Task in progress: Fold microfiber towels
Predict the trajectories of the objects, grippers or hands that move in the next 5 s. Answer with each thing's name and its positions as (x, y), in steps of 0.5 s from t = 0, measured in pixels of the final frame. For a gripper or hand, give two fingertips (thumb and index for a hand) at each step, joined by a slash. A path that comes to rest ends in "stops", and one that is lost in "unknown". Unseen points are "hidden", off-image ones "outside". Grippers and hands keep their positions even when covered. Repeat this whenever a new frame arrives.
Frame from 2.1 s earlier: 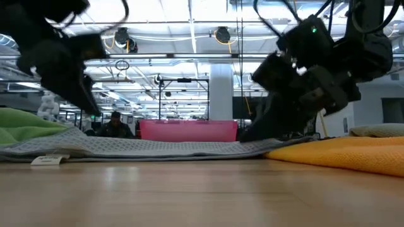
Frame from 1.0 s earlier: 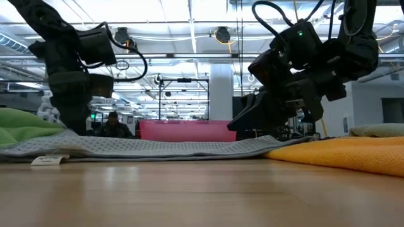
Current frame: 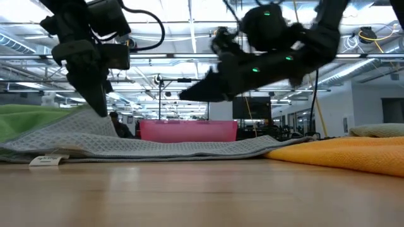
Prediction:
grey waffle towel: (139, 141) (139, 141) (139, 141) (139, 141) (137, 140) (134, 136) (134, 134) (133, 133) (134, 125) (143, 97) (147, 94)
robot's left gripper: (104, 116)/(104, 116) (97, 112)/(97, 112) (104, 109)/(103, 109) (106, 108)/(105, 108) (84, 116)/(81, 115) (86, 112)/(83, 104) (75, 125)/(75, 101) (59, 127)/(59, 97) (50, 133)/(50, 130) (58, 38)/(58, 38) outside
robot's right gripper: (179, 99)/(179, 99) (114, 104)/(118, 106) (110, 112)/(111, 114) (110, 113)/(110, 113) (123, 120)/(123, 120) (136, 105)/(136, 105) (136, 105)/(136, 105) (134, 101)/(134, 101) (133, 100)/(133, 100) (146, 28)/(146, 28) outside

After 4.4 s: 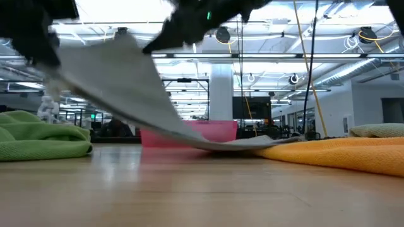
grey waffle towel: (142, 98) (146, 95) (151, 92) (160, 98) (172, 105) (183, 113) (182, 119) (181, 125) (179, 130) (175, 143) (175, 143)
robot's left gripper: (59, 67)/(59, 67) outside outside (123, 58)/(123, 58) (148, 66)/(147, 66) (160, 66)/(160, 66) (143, 84)/(142, 84) (138, 95)/(138, 95) (138, 106)/(138, 106) (139, 105)/(126, 101) (156, 108)/(148, 104)
robot's right gripper: (143, 51)/(143, 51) outside outside (188, 42)/(188, 42) (212, 73)/(212, 73) (220, 69)/(220, 69) (222, 83)/(222, 83) (229, 94)/(229, 94) (232, 118)/(231, 119) (257, 118)/(248, 125) (220, 68)/(215, 77)

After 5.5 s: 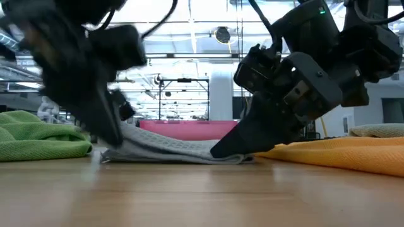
grey waffle towel: (175, 148) (174, 150) (174, 152) (174, 153) (174, 154) (174, 154) (170, 155) (169, 155) (174, 130) (172, 104) (158, 122)
robot's left gripper: (117, 142)/(112, 139) (154, 83)/(151, 78) (132, 156)/(128, 153) (165, 103)/(165, 99) (152, 146)/(153, 146) (161, 127)/(161, 125) (150, 153)/(149, 152) (149, 152)/(149, 152) (156, 110)/(156, 110) (144, 56)/(143, 56) (106, 96)/(106, 96)
robot's right gripper: (216, 156)/(216, 156) (215, 101)/(215, 102) (213, 126)/(213, 126) (223, 147)/(223, 147) (231, 111)/(231, 111) (223, 118)/(223, 118) (220, 135)/(223, 141) (210, 152)/(212, 155) (204, 113)/(204, 114) (201, 64)/(201, 64) (196, 91)/(196, 92)

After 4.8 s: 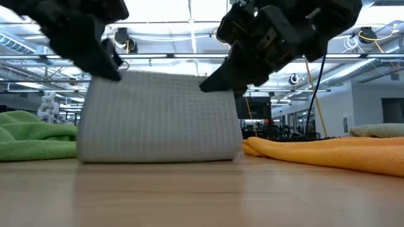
grey waffle towel: (160, 119) (155, 128) (149, 137) (145, 145) (143, 146) (139, 147) (143, 146) (143, 146) (141, 145) (140, 141) (149, 128)
robot's left gripper: (117, 84)/(116, 83) (117, 119)/(116, 119) (114, 133)/(113, 133) (94, 142)/(94, 141) (113, 107)/(110, 99) (136, 110)/(125, 106) (114, 132)/(92, 147) (101, 123)/(78, 145) (105, 154)/(92, 175) (118, 124)/(116, 127) (144, 94)/(143, 94)
robot's right gripper: (200, 90)/(200, 90) (190, 104)/(190, 105) (191, 109)/(191, 111) (193, 113)/(193, 115) (167, 142)/(167, 143) (166, 146)/(166, 146) (181, 122)/(181, 122) (189, 108)/(190, 110) (193, 112)/(195, 114) (179, 91)/(182, 93) (163, 123)/(170, 119)

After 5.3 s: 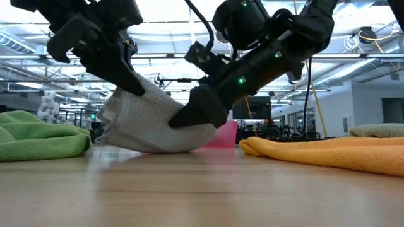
grey waffle towel: (155, 120) (181, 103) (203, 91) (201, 85) (201, 89) (195, 103) (188, 112) (186, 115) (186, 115) (187, 114) (190, 111)
hand on the right: outside outside outside outside outside outside outside outside (330, 43)/(379, 13) (372, 18)/(399, 5) outside
robot's left gripper: (143, 93)/(143, 93) (159, 84)/(160, 86) (178, 51)/(186, 53) (186, 69)/(195, 73) (184, 84)/(185, 84) (176, 94)/(176, 95) (168, 99)/(168, 100) stops
robot's right gripper: (172, 125)/(173, 124) (188, 95)/(188, 95) (201, 81)/(202, 81) (205, 76)/(205, 75) (202, 82)/(202, 82) (199, 98)/(199, 97) (201, 101)/(200, 97) (208, 105)/(208, 103) (207, 110)/(207, 109) (209, 116)/(209, 115) (214, 102)/(214, 102)

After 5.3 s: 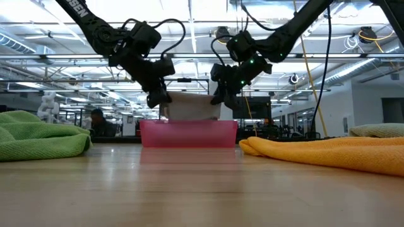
grey waffle towel: (191, 110) (191, 116) (190, 121) (189, 126) (189, 132) stops
hand on the right: outside outside outside outside outside (396, 35)/(403, 22) (390, 66)/(401, 42) (386, 85)/(400, 54) outside outside outside
robot's left gripper: (169, 100)/(170, 100) (169, 110)/(169, 110) (166, 118)/(166, 119) (163, 118)/(163, 122) (159, 100)/(162, 102) (177, 113)/(177, 114) (182, 107)/(182, 107) (173, 128)/(173, 128) (173, 85)/(173, 85) (103, 92)/(102, 92) (34, 126)/(32, 128)
robot's right gripper: (214, 103)/(214, 102) (216, 114)/(216, 113) (216, 122)/(215, 120) (217, 121)/(215, 117) (206, 96)/(206, 96) (199, 120)/(199, 120) (206, 125)/(206, 125) (205, 112)/(205, 112) (217, 78)/(217, 78) (228, 80)/(228, 80) (235, 72)/(235, 72)

